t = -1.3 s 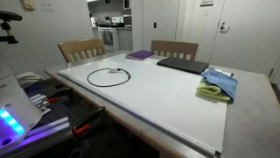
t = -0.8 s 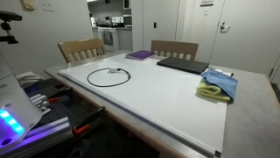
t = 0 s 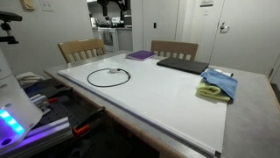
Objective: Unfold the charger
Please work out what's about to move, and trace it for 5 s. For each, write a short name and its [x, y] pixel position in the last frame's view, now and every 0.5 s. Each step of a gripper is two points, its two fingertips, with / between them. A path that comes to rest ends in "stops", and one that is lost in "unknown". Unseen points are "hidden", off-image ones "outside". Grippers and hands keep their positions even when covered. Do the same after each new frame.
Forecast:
gripper: [123, 21]/[107, 17] [122, 32]/[109, 29] [122, 41]/[111, 39] [121, 46]/[110, 43] [119, 49]/[109, 46] [116, 58]/[108, 54] [116, 66]/[110, 62] [118, 69]/[114, 63] [115, 70]/[113, 64] stops

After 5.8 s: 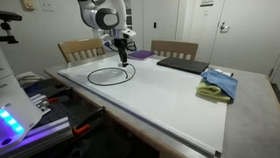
white charger with black cable: [114, 74] [115, 74] [116, 75] [118, 76] [120, 77] [124, 79] [127, 81] [128, 84] stops
gripper: [125, 67]/[123, 63] [126, 67]/[124, 63] [138, 68]/[139, 65] [138, 69]/[139, 65] [143, 69]/[145, 65] [155, 72]/[161, 67] [160, 81]/[170, 76] [161, 85]/[174, 83] [154, 85]/[172, 83] [153, 86]/[171, 84] [158, 83]/[174, 79]

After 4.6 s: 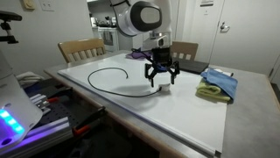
gripper: [153, 87]/[171, 84] [158, 80]/[173, 76] [142, 68]/[154, 65] [133, 71]/[147, 67] [124, 73]/[138, 69] [120, 76]/[133, 72] [121, 79]/[135, 75] [123, 78]/[130, 76] [130, 74]/[131, 73] [127, 70]/[128, 70] [124, 67]/[125, 67]

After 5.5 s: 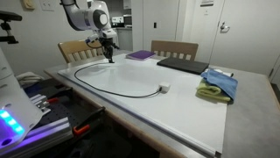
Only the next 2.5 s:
gripper: [111, 62]/[111, 62] [108, 62]/[108, 61] [105, 59]/[104, 58] [96, 56]/[96, 56] [91, 60]/[91, 59] [102, 56]/[96, 54]

